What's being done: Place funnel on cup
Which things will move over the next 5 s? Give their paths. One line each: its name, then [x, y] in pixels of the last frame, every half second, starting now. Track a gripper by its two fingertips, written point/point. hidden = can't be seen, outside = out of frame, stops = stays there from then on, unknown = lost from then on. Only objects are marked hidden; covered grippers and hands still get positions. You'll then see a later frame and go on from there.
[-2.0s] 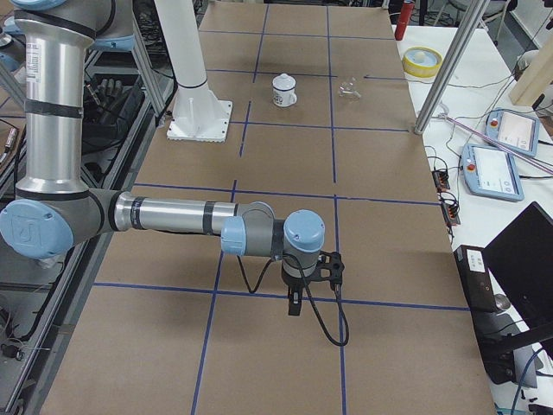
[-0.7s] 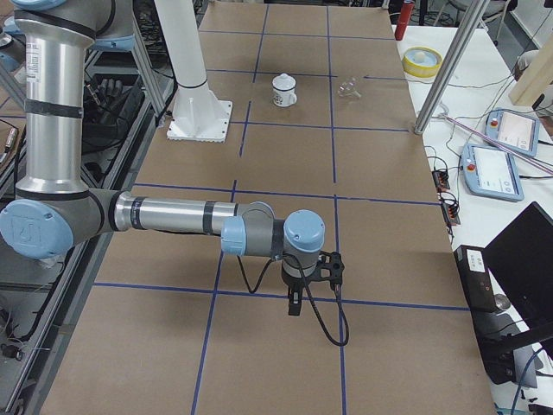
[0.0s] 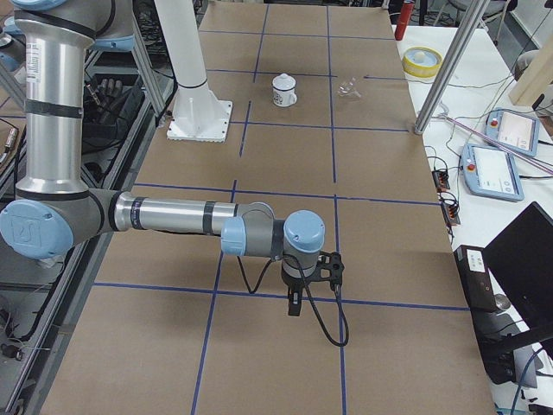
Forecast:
white cup lid: [283, 81] [283, 81] [283, 81] [283, 81] [283, 81] [283, 81] [283, 81] [285, 79] [294, 64] [301, 59] [307, 67]
robot's left gripper: [306, 2]/[307, 7] [298, 26]/[300, 32] [294, 50]/[295, 57] [290, 63]/[289, 72] [284, 70]/[283, 80] [284, 75]/[284, 83] [284, 77]/[284, 84] [284, 78]/[284, 83] [288, 67]/[288, 71] [304, 45]/[303, 49] [312, 61]/[311, 65]

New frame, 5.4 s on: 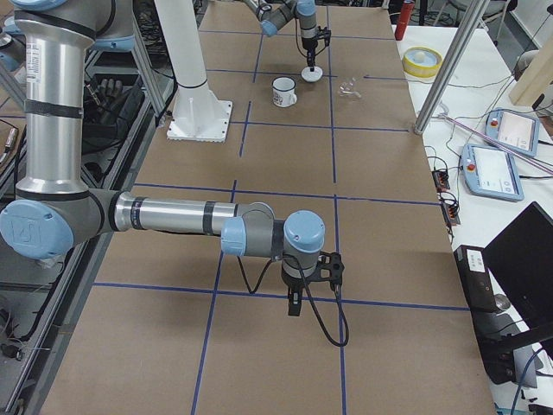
clear glass funnel: [348, 88] [348, 88] [348, 88] [348, 88] [348, 88] [348, 88] [348, 88] [348, 89] [347, 89] [344, 70] [337, 54]
robot's left gripper: [312, 70]/[311, 74] [308, 73]/[307, 77] [306, 72]/[304, 79] [310, 65]/[310, 74] [324, 68]/[335, 72] [340, 79]/[353, 78] [343, 85]/[356, 84] [346, 87]/[356, 87] [352, 87]/[354, 87] [354, 71]/[356, 70] [334, 42]/[335, 42]

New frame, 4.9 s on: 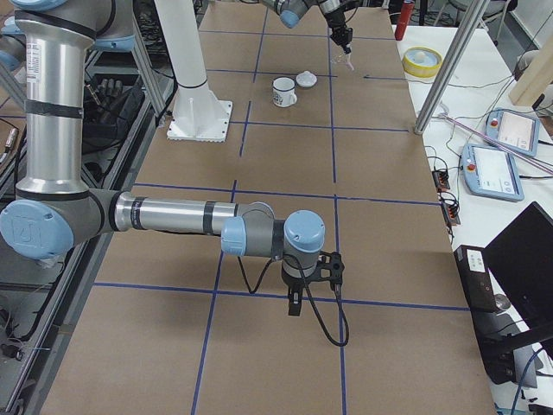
clear glass funnel: [342, 57] [325, 48] [309, 45] [298, 59] [288, 72] [282, 79] stops
robot's left gripper: [340, 49]/[341, 49] [315, 43]/[316, 43] [292, 63]/[292, 64] [285, 75]/[285, 76] [282, 80]/[282, 82] [283, 80]/[283, 90] [291, 71]/[292, 84] [325, 33]/[324, 43] [335, 2]/[332, 11] outside outside

